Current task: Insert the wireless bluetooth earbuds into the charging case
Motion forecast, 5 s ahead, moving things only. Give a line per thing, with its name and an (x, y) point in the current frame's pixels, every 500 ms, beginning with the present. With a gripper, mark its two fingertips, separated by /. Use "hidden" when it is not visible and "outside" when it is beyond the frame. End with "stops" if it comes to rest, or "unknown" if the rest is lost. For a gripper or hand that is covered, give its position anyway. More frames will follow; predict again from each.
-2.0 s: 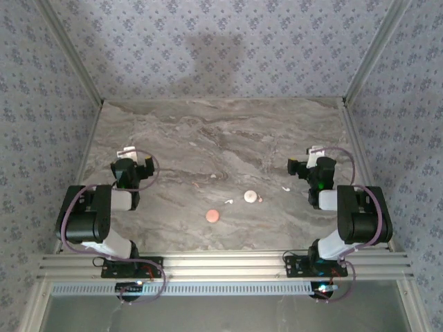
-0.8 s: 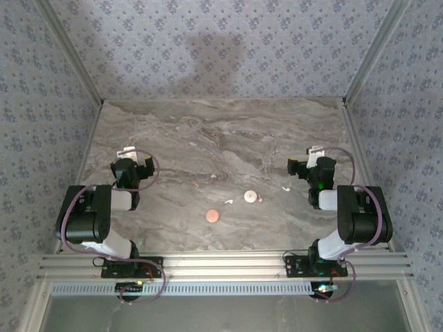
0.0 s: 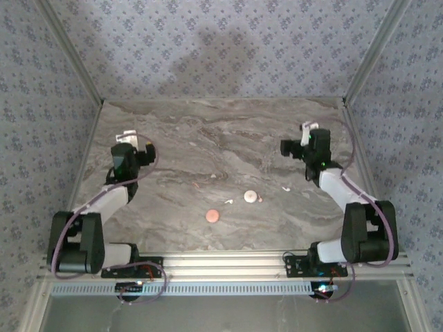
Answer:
round pink charging case: (213, 216) (213, 216) (213, 216) (213, 216) (214, 216) hidden hidden (218, 165) (216, 166) (216, 166) (218, 169)
robot's left gripper: (124, 146)/(147, 144) (135, 133)/(157, 129) (146, 163)/(164, 155) (146, 163)/(165, 155) (146, 164)/(164, 156) (152, 162)/(168, 156) (184, 161)/(196, 167) (205, 163)/(213, 175) (208, 162)/(215, 173) (212, 165)/(215, 171) (214, 171)/(216, 174)
robot's right gripper: (286, 142)/(310, 142) (231, 180)/(253, 176) (208, 209)/(224, 208) (206, 216)/(222, 213) (209, 217)/(221, 215) (212, 205)/(224, 204) (221, 168)/(230, 171) (217, 164)/(224, 166) (211, 167)/(218, 168) (210, 167)/(217, 168) (231, 168)/(241, 159)

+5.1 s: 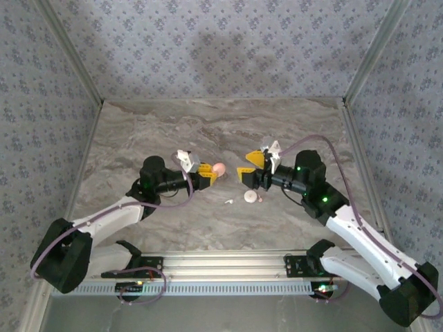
round pink charging case: (219, 169) (221, 173) (223, 176) (226, 177) (230, 183) (229, 190) (227, 191) (228, 189) stops
robot's left gripper: (215, 171)/(217, 174) (219, 173)/(220, 178) (220, 176)/(220, 180) (220, 175)/(220, 182) (223, 183)/(223, 198) (224, 188)/(224, 202) (224, 192)/(224, 197) (227, 189)/(227, 193) (228, 187)/(228, 191) (227, 184)/(227, 195) (227, 186)/(227, 195)
robot's right gripper: (237, 170)/(246, 158) (234, 186)/(236, 171) (229, 185)/(228, 172) (227, 180)/(227, 176) (238, 187)/(238, 183) (233, 195)/(232, 192) (231, 197)/(230, 188) (235, 197)/(235, 184) (231, 190)/(231, 185) (234, 188)/(234, 184) (231, 192)/(231, 188)

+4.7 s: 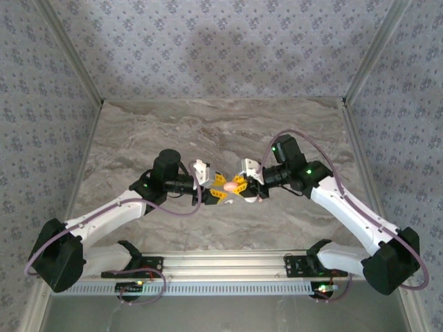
round pink charging case: (231, 187) (228, 187) (228, 187) (228, 187) (228, 185) (223, 181) (200, 168) (175, 160) (148, 156) stops
robot's left gripper: (227, 185)/(227, 195) (227, 186)/(227, 195) (227, 188)/(227, 193) (227, 188)/(227, 192) (226, 188)/(226, 192) (222, 185)/(223, 189) (206, 175)/(208, 177) (174, 159)/(176, 159) (151, 160)/(154, 160) stops
robot's right gripper: (233, 190)/(233, 186) (231, 191)/(231, 188) (231, 192)/(230, 187) (232, 190)/(231, 179) (234, 179)/(235, 168) (238, 176)/(240, 164) (240, 170)/(248, 162) (211, 167)/(220, 159) (190, 177)/(198, 170) (189, 181)/(196, 175) (194, 182)/(198, 178)

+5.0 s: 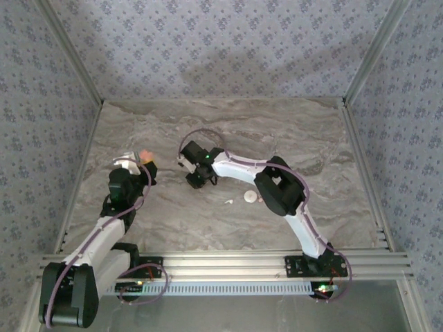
round pink charging case: (146, 157) (147, 157) (148, 158) (148, 158) (149, 159) (149, 159) (149, 158) (149, 159) (150, 160) (154, 158) (197, 167)
robot's left gripper: (149, 162)/(152, 161) (149, 162)/(152, 161) (151, 163)/(154, 162) (151, 163)/(154, 163) (152, 163)/(154, 163) (152, 164)/(154, 163) (152, 163)/(154, 163) (152, 164)/(155, 163) (153, 165)/(155, 164) (158, 163)/(161, 163) (197, 172)/(199, 174)
robot's right gripper: (194, 183)/(198, 179) (208, 195)/(212, 192) (208, 192)/(218, 189) (211, 200)/(220, 200) (209, 203)/(218, 203) (209, 203)/(216, 203) (211, 205)/(218, 205) (211, 203)/(217, 203) (211, 202)/(215, 202) (218, 198)/(222, 198) (228, 176)/(232, 175)

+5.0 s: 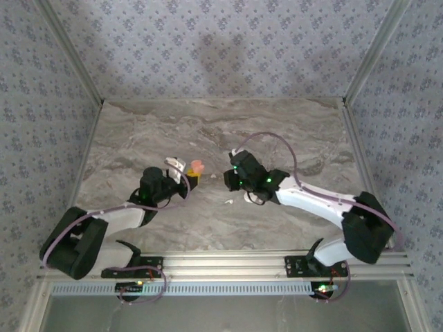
round pink charging case: (197, 167) (219, 167) (221, 168) (221, 168) (220, 167) (219, 167) (219, 167) (218, 166) (219, 168) (221, 171) (222, 173)
robot's left gripper: (197, 172)/(199, 174) (218, 171)/(219, 174) (221, 173)/(222, 176) (221, 172)/(222, 175) (220, 171)/(221, 174) (219, 171)/(221, 174) (219, 171)/(220, 174) (218, 171)/(219, 174) (218, 173)/(220, 177) stops
robot's right gripper: (227, 176)/(231, 176) (228, 166)/(232, 165) (222, 166)/(225, 163) (221, 166)/(224, 164) (219, 166)/(223, 163) (217, 166)/(220, 163) (220, 165)/(223, 162) (220, 166)/(224, 164) (225, 167)/(229, 164) (229, 165)/(233, 163) (228, 175)/(231, 172)

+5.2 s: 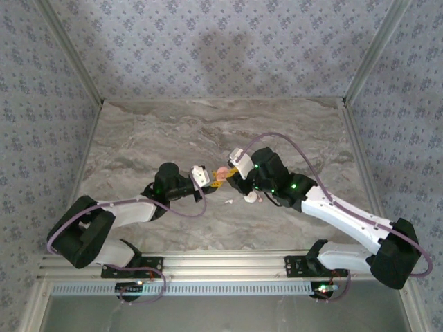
robot's right gripper: (228, 176)/(230, 173) (225, 175)/(227, 171) (223, 175)/(226, 172) (222, 175)/(225, 172) (222, 175)/(224, 172) (221, 175)/(224, 171) (219, 176)/(224, 169) (219, 173)/(228, 163) (229, 164)/(235, 161) (224, 169)/(229, 168) (222, 171)/(226, 170)

